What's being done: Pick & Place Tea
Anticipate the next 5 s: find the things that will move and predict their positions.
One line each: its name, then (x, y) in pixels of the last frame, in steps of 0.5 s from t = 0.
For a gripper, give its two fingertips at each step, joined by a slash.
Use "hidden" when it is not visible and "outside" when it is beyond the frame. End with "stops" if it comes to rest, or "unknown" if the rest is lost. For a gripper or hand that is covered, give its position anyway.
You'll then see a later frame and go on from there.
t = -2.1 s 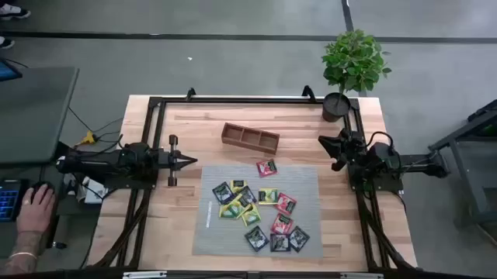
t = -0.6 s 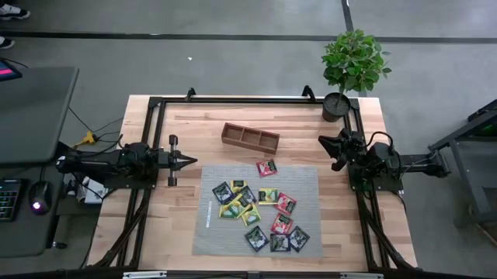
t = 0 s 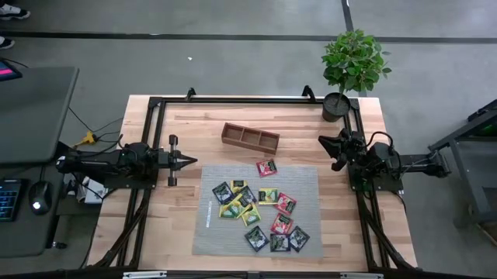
robot's left gripper: (198, 161)/(198, 161) (197, 157)/(197, 157) (196, 145)/(196, 145) (192, 136)/(194, 140) (194, 140)/(195, 144) (201, 151)/(202, 155) (211, 160)/(211, 164) (215, 183)/(214, 187) stops
robot's right gripper: (319, 138)/(319, 137) (319, 138)/(319, 137) (319, 138)/(319, 137) (320, 136)/(320, 135) (320, 135)/(320, 134) (303, 141)/(304, 139) (282, 160)/(283, 158) (275, 162)/(276, 160) (253, 177)/(253, 175) (235, 180)/(236, 179) (235, 181)/(235, 181)

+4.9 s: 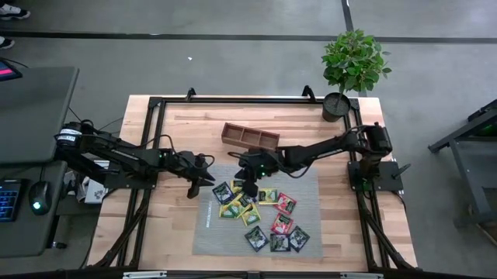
robot's right gripper: (235, 180)/(235, 180) (232, 192)/(232, 192) (225, 196)/(225, 196) (229, 195)/(229, 195) stops

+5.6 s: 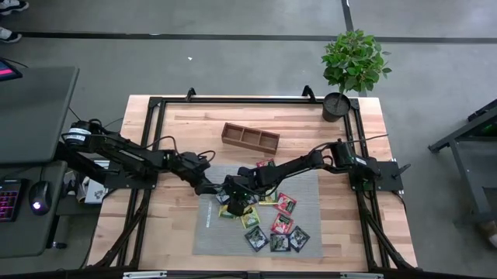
black tea packet: (223, 193) (223, 193) (220, 191) (218, 189) (219, 189) (221, 188) (222, 188) (230, 168) (232, 132) (232, 120) (233, 123)
robot's left gripper: (214, 187)/(217, 193) (212, 187)/(216, 192) (211, 188)/(216, 193) (212, 187)/(216, 190) (213, 189)/(213, 189) (213, 189)/(213, 189) (218, 188)/(218, 188) (226, 168)/(226, 168) (228, 128)/(228, 128) (228, 118)/(228, 118) (230, 121)/(230, 121)
robot's right gripper: (232, 198)/(232, 198) (231, 198)/(231, 198) (227, 192)/(227, 192) (226, 191)/(226, 191) (226, 192)/(226, 192) (228, 187)/(228, 187) (252, 178)/(252, 177) (260, 178)/(260, 178) stops

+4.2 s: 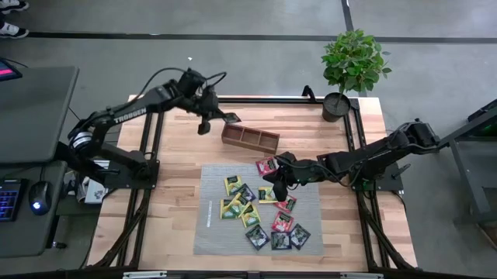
robot's left gripper: (226, 116)/(226, 116) (229, 119)/(229, 119) (230, 121)/(230, 121) (231, 123)/(231, 123) (230, 123)/(230, 123) (230, 123)/(230, 123) (229, 118)/(228, 123) (228, 112)/(227, 116) (227, 130)/(227, 131) (228, 166)/(228, 166) (234, 176)/(234, 176)
robot's right gripper: (263, 178)/(263, 178) (263, 177)/(263, 176) (263, 176)/(263, 176) (263, 176)/(263, 176) (263, 177)/(263, 177) (263, 177)/(263, 177) (263, 177)/(263, 177) (268, 185)/(268, 185) (271, 186)/(271, 185) (255, 195)/(255, 195) (253, 196)/(253, 196)

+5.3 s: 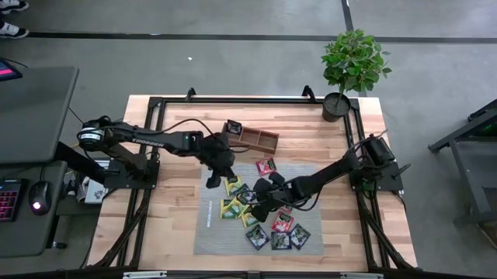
robot's left gripper: (234, 176)/(233, 177) (232, 175)/(231, 181) (234, 175)/(233, 180) (233, 178)/(233, 183) (234, 185)/(235, 189) (232, 189)/(234, 192) (235, 189)/(237, 192) stops

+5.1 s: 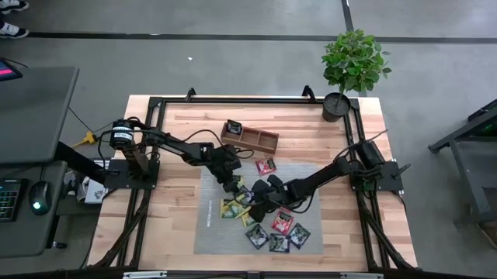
black tea packet: (243, 195) (242, 194) (241, 192) (240, 191) (240, 191) (240, 191) (239, 191) (238, 179) (238, 161) (238, 153) (238, 153)
robot's left gripper: (237, 189)/(239, 192) (234, 191)/(236, 194) (234, 191)/(236, 194) (234, 191)/(236, 194) (234, 192)/(234, 192) (236, 191)/(236, 191) (237, 183)/(237, 183) (237, 171)/(237, 171) (231, 142)/(231, 142) (225, 126)/(225, 126) (222, 152)/(222, 152)
robot's right gripper: (253, 199)/(253, 199) (250, 195)/(250, 195) (247, 190)/(247, 190) (247, 190)/(247, 190) (247, 190)/(247, 190) (247, 194)/(247, 194) (244, 188)/(244, 188) (261, 177)/(261, 177) (267, 181)/(267, 181) (262, 175)/(262, 175) (246, 165)/(246, 165)

